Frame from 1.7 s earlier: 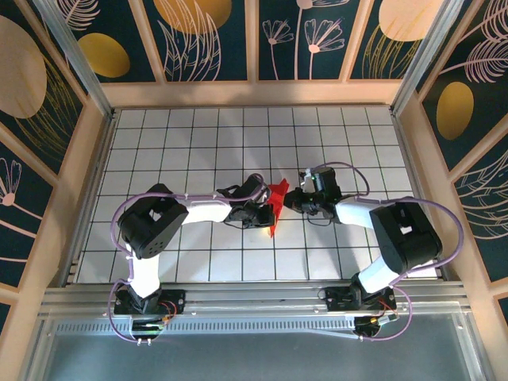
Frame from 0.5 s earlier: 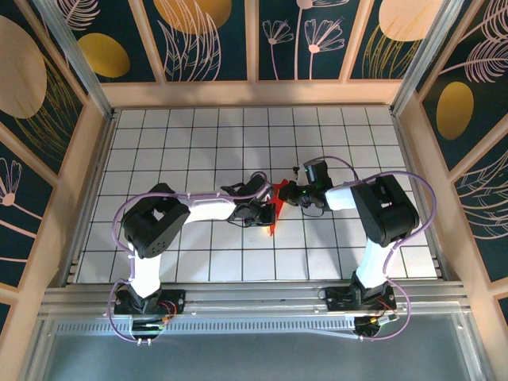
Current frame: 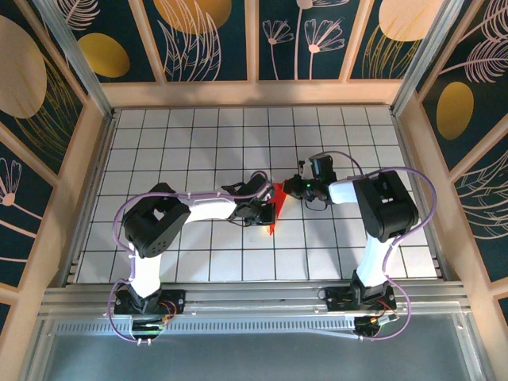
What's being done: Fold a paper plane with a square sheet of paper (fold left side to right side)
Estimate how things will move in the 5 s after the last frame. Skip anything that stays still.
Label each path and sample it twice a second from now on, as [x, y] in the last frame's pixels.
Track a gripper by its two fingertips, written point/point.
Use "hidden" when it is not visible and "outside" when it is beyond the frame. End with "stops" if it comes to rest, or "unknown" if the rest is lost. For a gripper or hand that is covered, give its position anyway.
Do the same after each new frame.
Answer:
robot's right gripper: [283, 189]/[284, 189] [289, 182]/[289, 182] [298, 174]/[298, 174] [278, 201]/[278, 201] [274, 207]/[274, 207] stops

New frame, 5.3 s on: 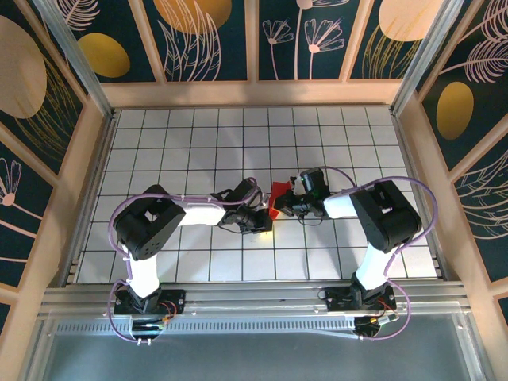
robot's left gripper: [271, 230]/[271, 230] [267, 235]/[267, 235] [272, 217]/[272, 217] [271, 223]/[271, 223] [269, 225]/[270, 225] [269, 225]/[269, 225] [269, 225]/[269, 225] [268, 225]/[268, 225] [268, 224]/[268, 224] [268, 224]/[268, 224] [278, 215]/[278, 215]
robot's right gripper: [273, 208]/[274, 208] [273, 208]/[274, 208] [273, 208]/[274, 208] [273, 208]/[273, 208] [275, 205]/[275, 206] [275, 213]/[275, 213] [273, 216]/[273, 216] [273, 216]/[273, 216] [276, 197]/[277, 197] stops

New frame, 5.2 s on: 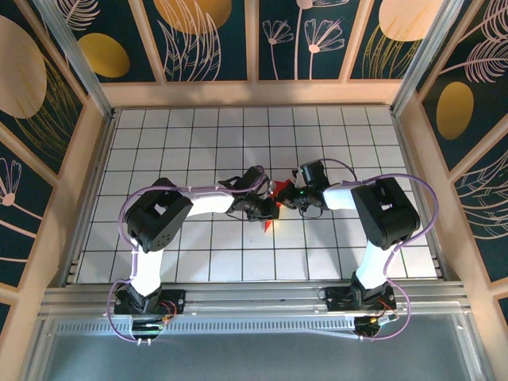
red paper plane: [276, 200] [276, 200] [277, 200] [277, 199] [277, 199] [277, 199] [277, 199] [283, 193] [289, 187] [295, 180] [272, 196]
robot's left gripper: [277, 217]/[277, 217] [275, 221]/[275, 221] [267, 227]/[267, 227] [248, 201]/[254, 200] [208, 192]/[223, 189] [197, 196]/[213, 192] [196, 196]/[213, 192] [199, 199]/[217, 194] [202, 197]/[219, 190] [202, 195]/[218, 186] [202, 195]/[218, 185]
robot's right gripper: [277, 201]/[277, 201] [277, 201]/[278, 201] [278, 198]/[278, 198] [274, 173]/[288, 177] [266, 185]/[284, 190] [271, 197]/[282, 199] [274, 199]/[276, 199] [280, 198]/[281, 198] [286, 188]/[286, 188] [304, 182]/[304, 182] [281, 195]/[281, 196]

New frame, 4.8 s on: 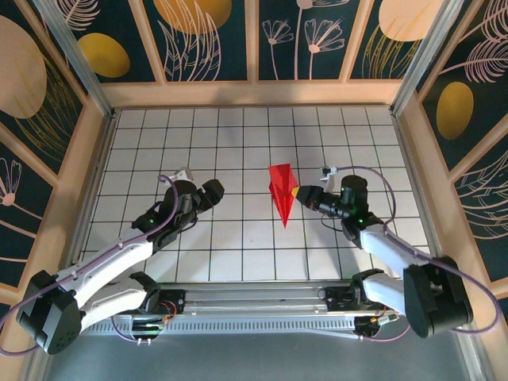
red paper plane: [283, 190] [255, 203] [260, 204] [261, 203] [261, 203] [261, 203] [261, 203] [262, 203] [262, 204] [262, 197] [263, 186]
robot's right gripper: [293, 191]/[293, 191] [265, 201]/[265, 201] [270, 204]/[270, 205] [270, 203]/[273, 205] [273, 194]/[282, 196] [256, 205]/[271, 205] [256, 207]/[269, 208] [260, 210]/[268, 210] [260, 216]/[264, 215] [261, 217]/[262, 217] [263, 203]/[263, 203]

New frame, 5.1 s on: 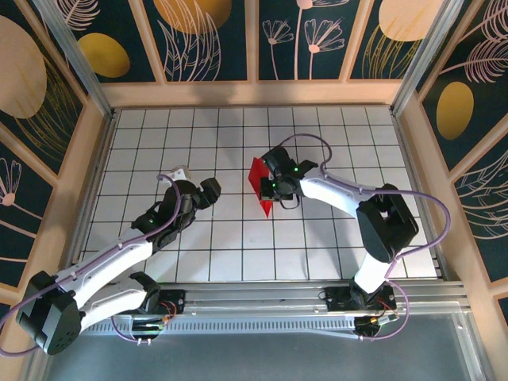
red paper plane: [264, 183] [275, 154] [273, 152] [273, 155] [273, 157] stops
robot's left gripper: [193, 191]/[213, 182] [180, 176]/[208, 173] [177, 173]/[206, 172] [177, 173]/[206, 173] [177, 174]/[207, 174] [177, 175]/[207, 175] [176, 175]/[206, 175] [176, 176]/[206, 176] [176, 176]/[205, 176] [173, 174]/[204, 172] [132, 167]/[160, 154]
robot's right gripper: [265, 196]/[265, 196] [277, 167]/[277, 168] [274, 163]/[274, 163] [273, 167]/[273, 168] [272, 168]/[274, 169] [269, 168]/[277, 169] [270, 169]/[279, 170] [269, 169]/[279, 170] [270, 169]/[281, 170] [267, 166]/[281, 166] [301, 164]/[325, 166]

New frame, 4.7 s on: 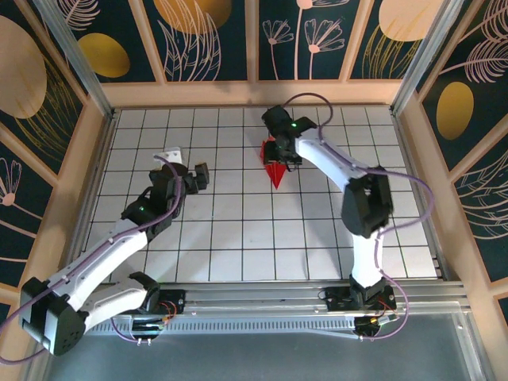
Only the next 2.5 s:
robot's left gripper: [167, 169]/[198, 165] [122, 170]/[149, 155] [116, 180]/[143, 166] [126, 179]/[155, 170] [132, 179]/[160, 172] [131, 179]/[160, 172]
robot's right gripper: [271, 160]/[290, 160] [322, 174]/[350, 179] [350, 180]/[377, 186] [345, 173]/[371, 177] [345, 169]/[372, 173] [345, 169]/[371, 173]

